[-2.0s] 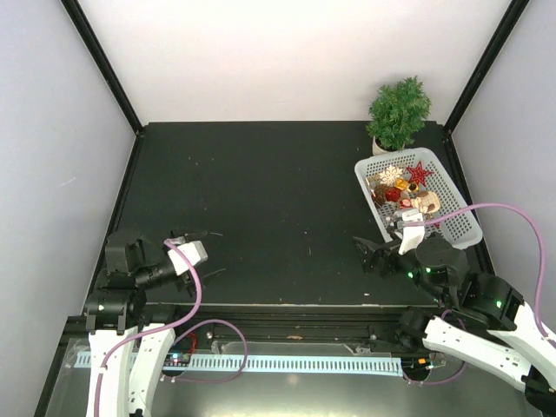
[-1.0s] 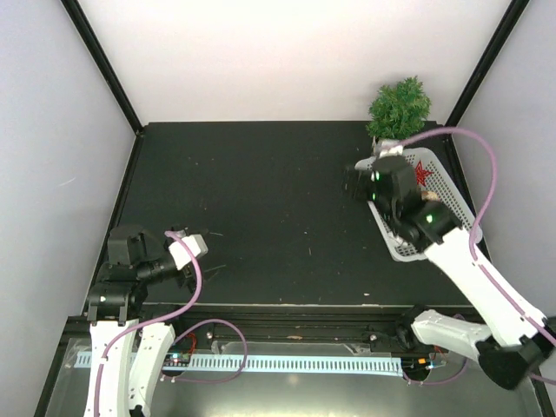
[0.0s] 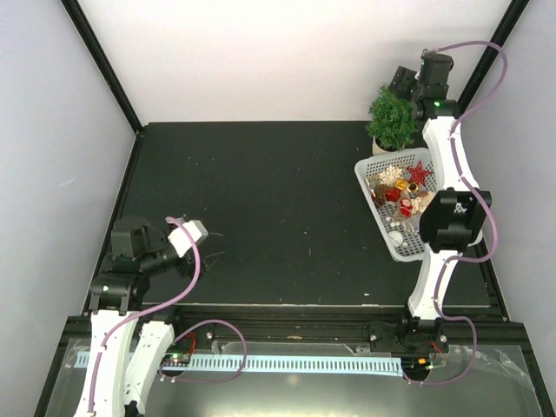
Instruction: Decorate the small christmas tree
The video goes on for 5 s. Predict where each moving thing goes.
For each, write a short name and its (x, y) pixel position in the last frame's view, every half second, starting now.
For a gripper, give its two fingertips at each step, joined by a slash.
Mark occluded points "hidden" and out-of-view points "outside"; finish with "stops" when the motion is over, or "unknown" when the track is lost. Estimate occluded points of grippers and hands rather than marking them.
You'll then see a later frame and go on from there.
small potted Christmas tree: (397, 116) (397, 116) (396, 116) (385, 117) (338, 122) (301, 159) (306, 202) (288, 213) (283, 217) (286, 216) (284, 212)
left gripper: (214, 225)/(225, 252) (215, 226)/(226, 253) (216, 226)/(227, 254) (217, 227)/(228, 256) (215, 230)/(228, 257) (214, 233)/(229, 258) (220, 229)/(233, 256) (239, 201)/(249, 220) (255, 196)/(263, 212) (255, 196)/(262, 209) (251, 187)/(255, 197)
right gripper: (395, 81)/(389, 96) (404, 83)/(397, 97) (406, 84)/(402, 94) (393, 82)/(392, 89) (346, 83)/(346, 89) (295, 119)/(296, 124) (295, 167)/(296, 172) (276, 174)/(279, 179) (269, 176)/(271, 182) (276, 166)/(283, 185) (340, 179)/(342, 200)

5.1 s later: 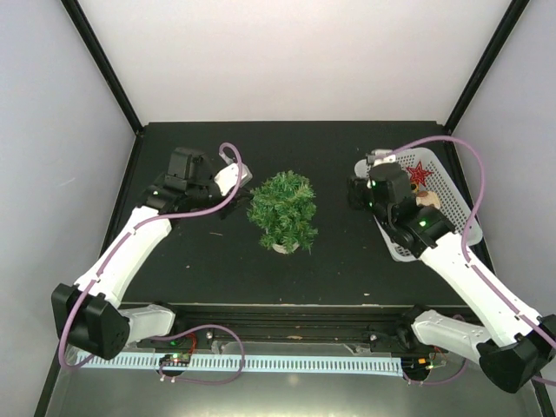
white plastic ornament basket: (418, 204) (418, 204) (418, 204) (414, 208) (407, 212) stops
white bulb string lights with battery box: (402, 227) (402, 227) (402, 227) (395, 228) (387, 231) (385, 231) (386, 229) (387, 226) (389, 219) (385, 210) (380, 210)
left gripper: (250, 186)/(254, 195) (240, 183)/(248, 194) (232, 203)/(240, 218) (230, 209)/(240, 227) (230, 210)/(240, 228) (230, 211)/(240, 229) (227, 200)/(237, 219) (223, 184)/(232, 203) (240, 177)/(248, 202) (276, 165)/(283, 194) (307, 139)/(312, 171)
right gripper: (349, 181)/(350, 202) (363, 196)/(362, 217) (379, 211)/(376, 229) (367, 222)/(364, 233) (372, 214)/(368, 227) (379, 219)/(375, 233) (384, 217)/(382, 226) (391, 206)/(390, 212) (402, 186)/(401, 190) (411, 155)/(410, 160) (397, 133)/(395, 138)

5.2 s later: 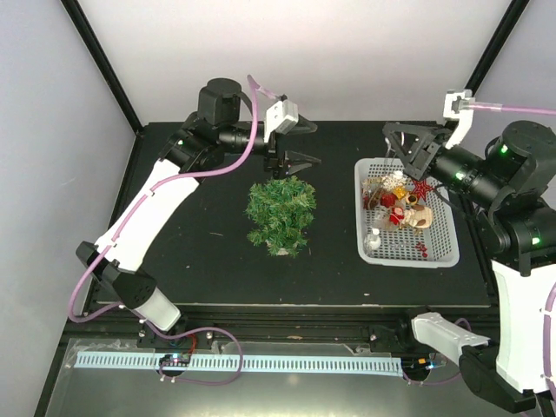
white bulb string lights with battery box: (378, 213) (350, 215) (351, 220) (349, 222) (353, 225) (350, 224) (348, 224) (336, 222) (316, 218) (291, 212) (293, 211)
left gripper: (317, 127)/(321, 161) (331, 147)/(323, 178) (344, 160)/(336, 188) (353, 171)/(347, 194) (356, 181)/(351, 199) (359, 189)/(356, 199) (358, 187)/(357, 191) (337, 169)/(336, 173) (310, 150)/(310, 154) (285, 132)/(286, 137) (282, 126)/(283, 131)
right gripper: (386, 127)/(384, 131) (364, 145)/(362, 150) (356, 150)/(355, 156) (351, 155)/(350, 160) (349, 158)/(347, 163) (348, 160)/(347, 165) (350, 162)/(348, 168) (360, 178)/(358, 195) (363, 198)/(360, 222) (348, 215)/(340, 233) (328, 210)/(316, 231)

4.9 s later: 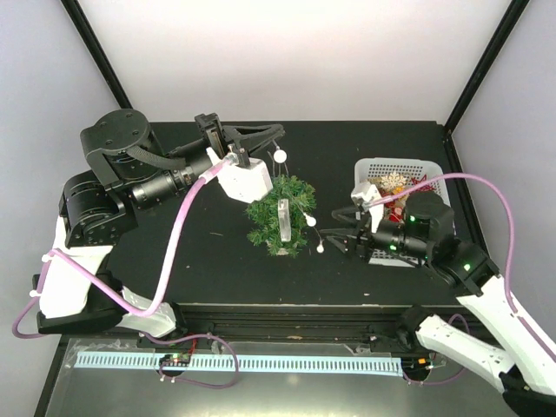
white bulb string lights with battery box: (294, 207) (292, 211) (290, 207) (291, 205) (297, 216) (301, 216) (303, 208) (302, 197) (299, 186) (296, 181) (297, 186)
left gripper: (282, 127)/(284, 132) (280, 125)/(282, 130) (274, 123)/(276, 128) (257, 142)/(259, 147) (260, 178)/(261, 183) (265, 190)/(266, 194) (272, 179)/(273, 183) (272, 172)/(273, 176) (268, 166)/(269, 171) stops
right gripper: (332, 213)/(320, 232) (310, 214)/(302, 229) (292, 219)/(290, 227) (310, 214)/(311, 218) (323, 212)/(325, 216) (330, 204)/(331, 209) (329, 188)/(330, 192) (329, 170)/(330, 174) (329, 151)/(329, 156) (329, 143)/(330, 148) (333, 154)/(334, 159)

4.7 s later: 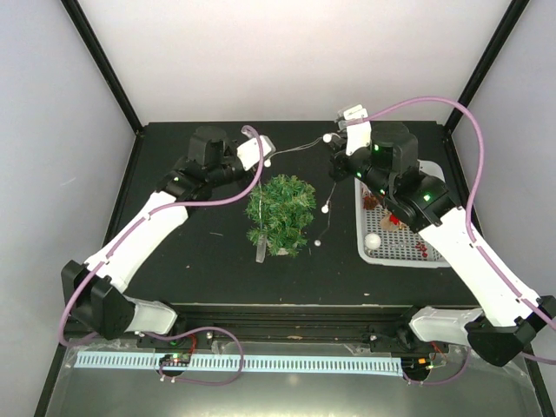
white bulb string lights with battery box: (295, 181) (299, 188) (300, 193) (304, 186) (305, 195) (307, 204) (305, 214) (294, 230) (284, 245) stops
left gripper: (265, 161)/(266, 165) (269, 163)/(270, 168) (280, 168)/(280, 173) (275, 164)/(276, 169) (269, 162)/(268, 167) (263, 159)/(260, 165) (257, 158)/(251, 166) (259, 204)/(255, 218) (260, 249)/(258, 268) (268, 253)/(265, 271) (277, 258)/(273, 273)
right gripper: (329, 143)/(330, 149) (335, 159)/(336, 164) (340, 155)/(341, 160) (357, 163)/(357, 168) (357, 177)/(357, 182) (358, 191)/(358, 196) (348, 208)/(348, 214) (314, 227)/(315, 232) (283, 244)/(284, 249) (281, 240)/(282, 245) (280, 237)/(280, 242)

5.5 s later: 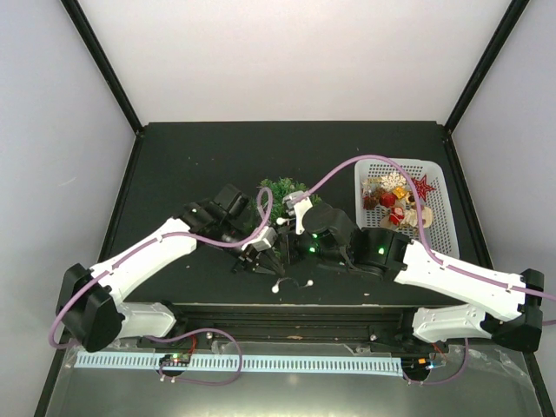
white bulb string lights with battery box: (281, 243) (279, 244) (272, 245) (265, 246) (262, 238) (260, 230) (263, 224) (262, 223) (263, 222) (268, 221) (271, 220)
left gripper: (286, 262)/(282, 275) (280, 270)/(277, 275) (262, 266)/(260, 270) (243, 262)/(241, 266) (223, 248)/(221, 252) (222, 227)/(220, 231) (241, 200)/(239, 204) (244, 196)/(242, 200) (243, 196)/(241, 201) (239, 203)/(238, 207) (238, 208)/(236, 212)
right gripper: (278, 234)/(279, 239) (280, 231)/(282, 239) (286, 231)/(291, 243) (292, 231)/(300, 248) (302, 225)/(308, 245) (307, 226)/(313, 247) (307, 223)/(311, 243) (302, 226)/(306, 246) (303, 219)/(306, 239) (309, 201)/(310, 222) (311, 192)/(312, 214)

